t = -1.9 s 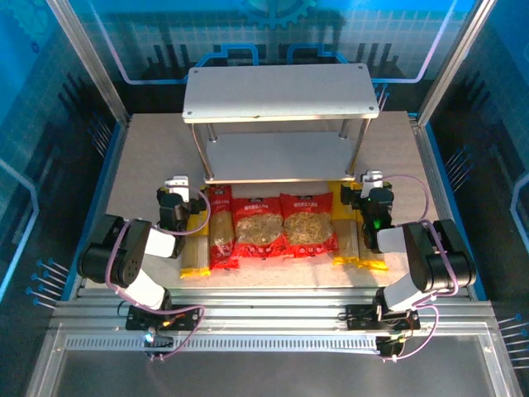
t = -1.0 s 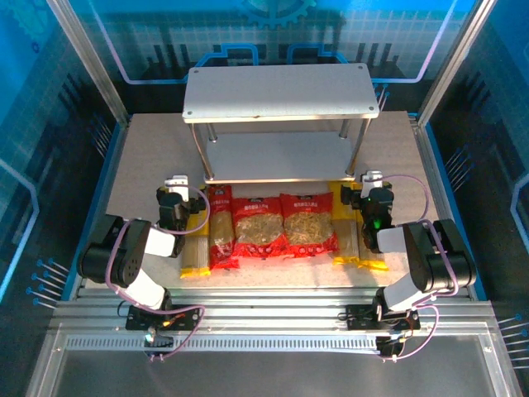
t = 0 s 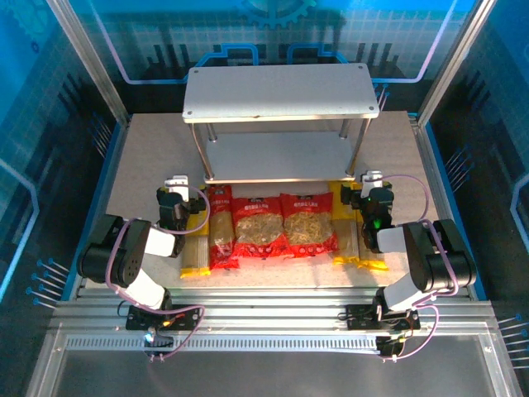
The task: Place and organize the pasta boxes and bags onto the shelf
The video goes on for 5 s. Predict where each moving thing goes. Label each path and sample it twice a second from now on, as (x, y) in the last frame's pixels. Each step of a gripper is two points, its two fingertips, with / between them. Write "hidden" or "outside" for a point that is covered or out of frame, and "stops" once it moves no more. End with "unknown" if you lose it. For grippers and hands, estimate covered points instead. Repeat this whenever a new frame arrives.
robot's left gripper: (171, 187)/(199, 186) (171, 187)/(199, 186) (171, 187)/(199, 186) (171, 187)/(199, 186) (171, 187)/(199, 186) (171, 187)/(199, 186) (171, 187)/(199, 186) (171, 187)/(199, 187) (171, 185)/(196, 184) (181, 175)/(206, 172) (187, 198)/(213, 194)
robot's right gripper: (348, 183)/(377, 182) (348, 183)/(377, 182) (348, 183)/(377, 182) (348, 183)/(377, 182) (348, 183)/(377, 182) (348, 183)/(377, 182) (348, 183)/(377, 182) (348, 183)/(377, 182) (346, 183)/(374, 181) (350, 171)/(374, 174) (358, 218)/(384, 224)

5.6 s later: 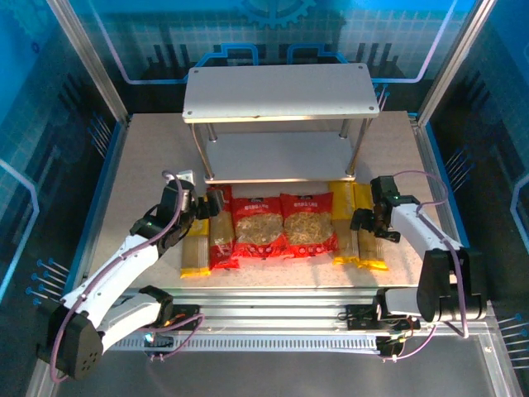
yellow spaghetti bag: (369, 226) (369, 226) (369, 226) (373, 226) (373, 226) (370, 218) (365, 206) (331, 194) (322, 165) (322, 158) (319, 160)
robot's left gripper: (190, 200)/(216, 196) (190, 199)/(217, 195) (189, 196)/(216, 192) (188, 196)/(215, 191) (188, 195)/(215, 190) (188, 193)/(215, 188) (188, 188)/(215, 183) (189, 186)/(216, 181) (186, 187)/(213, 182) stops
robot's right gripper: (358, 227)/(385, 235) (357, 226)/(383, 234) (357, 224)/(384, 232) (363, 224)/(390, 233) (362, 224)/(383, 231) (368, 224)/(374, 226) (358, 210)/(365, 211) (326, 196)/(332, 196) (317, 169)/(323, 168) (317, 161)/(323, 161) (309, 156)/(326, 156)

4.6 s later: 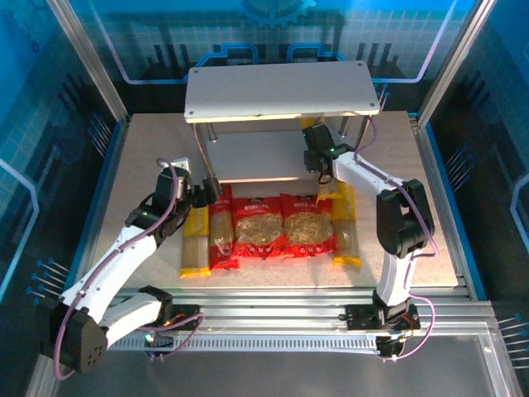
yellow spaghetti bag: (345, 223) (345, 223) (345, 223) (345, 223) (345, 223) (345, 223) (346, 220) (353, 219) (360, 215) (337, 198) (302, 172)
robot's right gripper: (317, 160)/(323, 160) (307, 155)/(326, 155) (314, 162)/(337, 162) (323, 203)/(340, 203) (336, 220)/(359, 222) (336, 232)/(360, 236) (336, 233)/(356, 237) (349, 231)/(353, 232) (369, 225)/(373, 226) (336, 219)/(339, 219) (299, 176)/(302, 177)

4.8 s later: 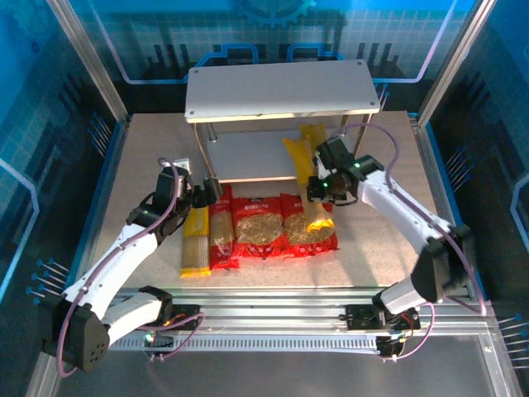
yellow spaghetti bag: (308, 184) (292, 156) (291, 154) stops
robot's left gripper: (185, 189)/(213, 184) (184, 190)/(211, 185) (183, 191)/(210, 186) (180, 192)/(210, 187) (187, 205)/(216, 200) (183, 234)/(212, 225) (181, 248)/(209, 238) (181, 248)/(208, 237) (177, 248)/(201, 235) (187, 242)/(199, 236) (196, 235)/(199, 234)
robot's right gripper: (311, 196)/(315, 196) (293, 167)/(296, 167) (291, 164)/(294, 164) (286, 160)/(297, 160) (287, 159)/(309, 158) (305, 176)/(331, 174) (313, 183)/(340, 180) (319, 183)/(346, 182) (326, 182)/(354, 182) (330, 181)/(358, 181) (333, 180)/(361, 181)

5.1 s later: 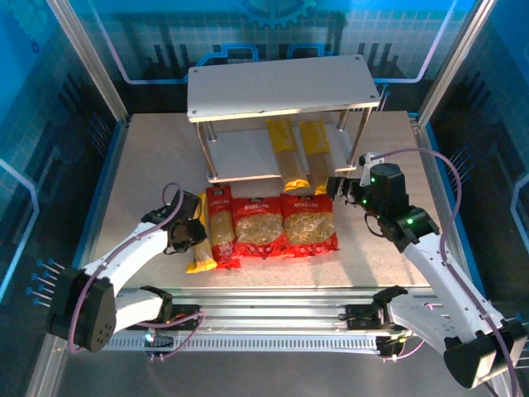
yellow spaghetti bag: (197, 232) (207, 209) (231, 198) (248, 167) (252, 154) (257, 157) stops
robot's left gripper: (195, 238)/(198, 237) (204, 216)/(207, 215) (231, 204)/(233, 203) (250, 165)/(253, 164) (250, 161)/(253, 160) (250, 161)/(259, 158) (250, 161)/(269, 156) (225, 198)/(250, 196) (202, 237)/(227, 230) (206, 242)/(232, 234) (217, 239)/(229, 235)

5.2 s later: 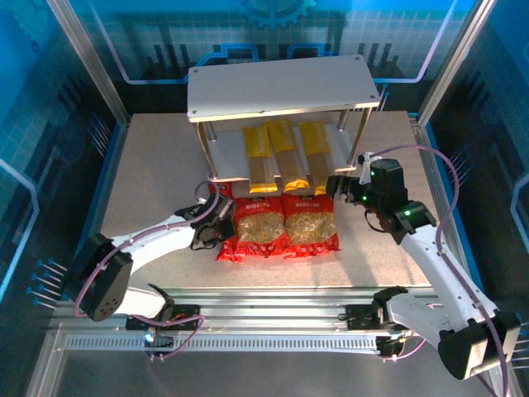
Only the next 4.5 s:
yellow spaghetti bag: (260, 158) (260, 158) (260, 158) (260, 154) (260, 148) stops
red spaghetti bag: (225, 222) (218, 227) (217, 215) (224, 198) (233, 182) (234, 166) (233, 151) (231, 136) stops
robot's left gripper: (225, 233)/(226, 232) (216, 240)/(219, 239) (215, 226)/(218, 226) (225, 211)/(228, 210) (236, 184)/(238, 183) (231, 175)/(234, 174) (228, 155)/(231, 155) (229, 147)/(232, 146) (228, 143)/(234, 143) (223, 142)/(243, 141)

